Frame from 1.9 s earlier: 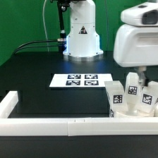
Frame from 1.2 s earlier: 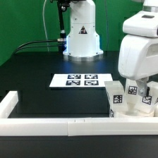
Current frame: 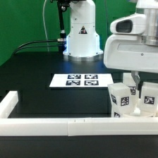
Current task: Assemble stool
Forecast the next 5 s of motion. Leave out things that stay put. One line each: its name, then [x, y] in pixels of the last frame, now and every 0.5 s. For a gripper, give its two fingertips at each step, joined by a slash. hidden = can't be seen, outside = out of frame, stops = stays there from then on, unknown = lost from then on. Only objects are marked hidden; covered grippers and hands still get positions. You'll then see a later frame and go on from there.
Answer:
white stool leg: [149, 98] [144, 98] [146, 98] [146, 98] [146, 98] [146, 98] [146, 98] [146, 98] [145, 99] stops
white stool leg: [121, 99] [120, 99] [120, 99] [120, 99] [120, 99] [120, 99] [120, 99] [120, 98] [118, 97] [117, 96] [116, 95]
white stool leg: [131, 90] [132, 90] [132, 90] [132, 90] [132, 90] [132, 90] [132, 90] [133, 90] [135, 89] [137, 89] [137, 89]
gripper: [143, 90]/outside [140, 89]/[151, 94] [139, 84]/[155, 93] [133, 78]/outside [140, 80]/outside [139, 82]/outside [149, 87]/[156, 76] [150, 98]/[144, 85] [145, 101]/[143, 93] [140, 99]/[147, 94] [136, 98]/[149, 96]

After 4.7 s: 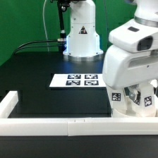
white stool leg: [144, 100] [145, 100] [146, 99] [147, 99] [150, 99] [149, 99] [148, 99] stops
white stool leg: [138, 89] [137, 89] [136, 89] [135, 89] [136, 90] [133, 90] [131, 90] stops
round white stool seat: [134, 112] [134, 112] [134, 112] [134, 112] [134, 113] [132, 113] [131, 113] stops
gripper: [137, 98]/[148, 95] [135, 98]/[150, 97] [137, 96]/[154, 98] [140, 95]/[153, 99] [150, 95]/[155, 101] outside/[157, 101] [157, 90]/outside [151, 82]/outside [147, 77]/outside [141, 80]/outside [148, 81]/outside

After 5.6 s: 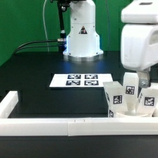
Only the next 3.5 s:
white stool leg: [148, 99] [148, 99] [148, 99] [143, 100] [138, 101] [131, 101] [123, 100] [119, 99]
white stool leg: [116, 97] [116, 97] [116, 96] [117, 93] [118, 90] [122, 89] [128, 89] [133, 90]
white stool leg: [130, 90] [130, 90] [131, 90] [139, 90] [145, 91] [150, 94] [151, 98] [150, 100]
round white stool seat: [130, 113] [130, 113] [130, 112] [132, 112] [133, 112] stops
gripper: [147, 86]/outside [149, 98]/[152, 89] [148, 96]/[151, 91] [141, 96]/[152, 93] [132, 96]/[147, 95] [124, 95]/[139, 98] [120, 94]/[132, 99] [118, 91]/[122, 97]

